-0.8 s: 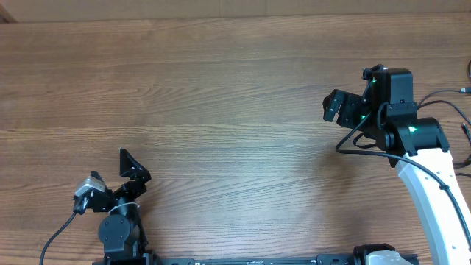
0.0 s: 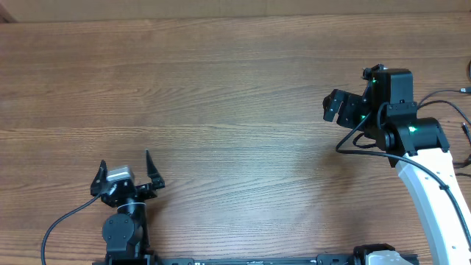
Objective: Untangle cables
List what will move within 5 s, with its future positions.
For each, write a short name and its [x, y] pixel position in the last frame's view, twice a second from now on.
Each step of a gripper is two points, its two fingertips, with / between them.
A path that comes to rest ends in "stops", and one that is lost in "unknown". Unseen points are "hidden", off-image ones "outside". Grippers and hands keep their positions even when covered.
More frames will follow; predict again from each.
robot's right gripper: [326, 103]/[363, 111] [326, 103]/[363, 111] [326, 103]/[363, 111] [326, 103]/[363, 111] [334, 103]/[372, 111] [352, 99]/[395, 107] [382, 120]/[432, 129] [396, 134]/[451, 135] [369, 114]/[418, 105] [350, 122]/[395, 115] [352, 136]/[398, 130]

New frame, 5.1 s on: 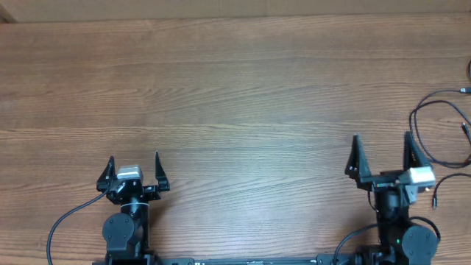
robot's right gripper: [358, 137]/[405, 133] [357, 141]/[403, 137] [343, 146]/[387, 137] [350, 143]/[390, 142] [351, 146]/[389, 148] stops

